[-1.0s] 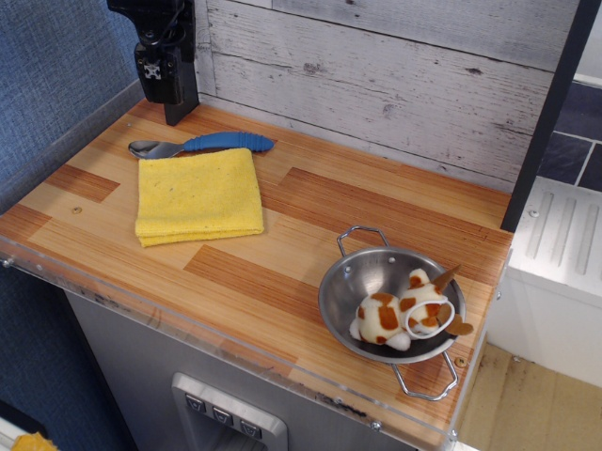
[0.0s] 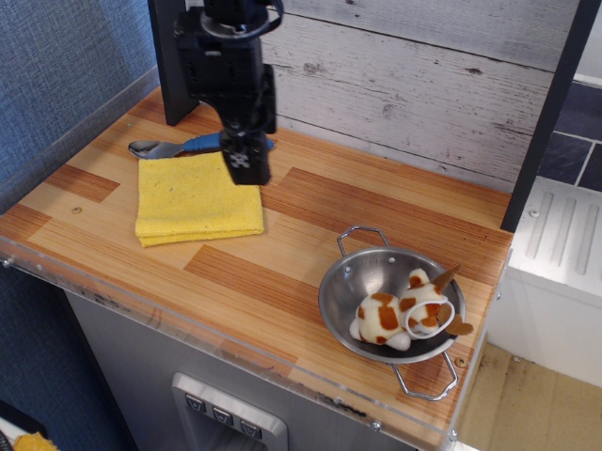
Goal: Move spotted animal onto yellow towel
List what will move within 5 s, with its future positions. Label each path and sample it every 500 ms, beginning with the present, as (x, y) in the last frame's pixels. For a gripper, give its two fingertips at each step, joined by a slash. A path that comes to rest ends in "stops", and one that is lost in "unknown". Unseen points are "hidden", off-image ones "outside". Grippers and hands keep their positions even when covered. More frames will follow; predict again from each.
brown-spotted white plush animal: (404, 313) (404, 313) (404, 313) (404, 313) (404, 314) (399, 320) (401, 319) (412, 229) (334, 120) (272, 133) (227, 158)
black robot gripper: (252, 183)/(263, 132) (314, 247)/(321, 188) (381, 303)/(392, 238) (382, 335)/(398, 270) (368, 350)/(385, 287) (363, 356)/(379, 300) (365, 352)/(375, 318) (372, 260)/(382, 229) (295, 153)/(305, 126) (237, 162)/(248, 135) (197, 180)/(207, 156)

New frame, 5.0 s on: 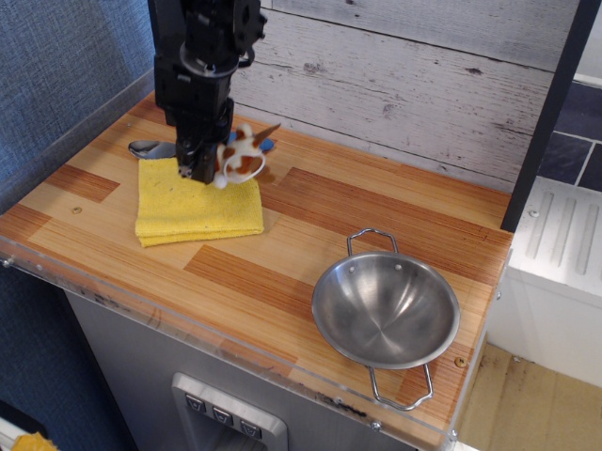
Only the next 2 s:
brown-spotted white plush animal: (227, 158) (197, 177) (183, 186) stops
black robot gripper: (197, 180)/(207, 156) (167, 198)/(181, 171) (151, 207)/(179, 163) (158, 189)/(187, 141) (165, 112)/(194, 64)

